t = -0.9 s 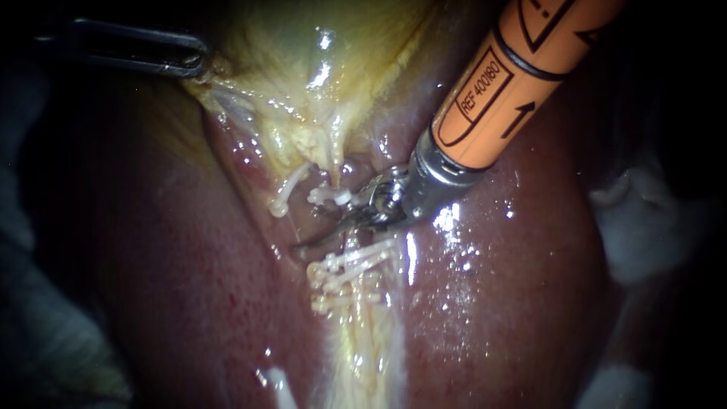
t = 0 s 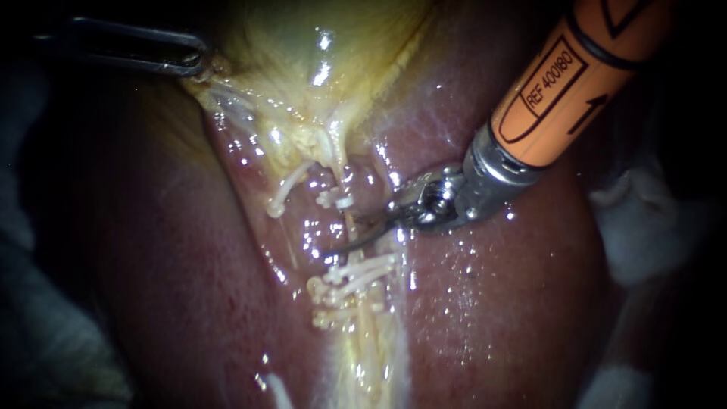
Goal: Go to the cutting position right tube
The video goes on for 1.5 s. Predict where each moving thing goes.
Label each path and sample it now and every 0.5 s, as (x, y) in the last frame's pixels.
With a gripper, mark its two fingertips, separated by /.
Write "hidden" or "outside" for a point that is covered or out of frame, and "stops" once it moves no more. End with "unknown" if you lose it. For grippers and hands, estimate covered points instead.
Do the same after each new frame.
right gripper: (319, 253)/(323, 257) (299, 235)/(309, 271) (280, 227)/(295, 273) (269, 233)/(286, 280)

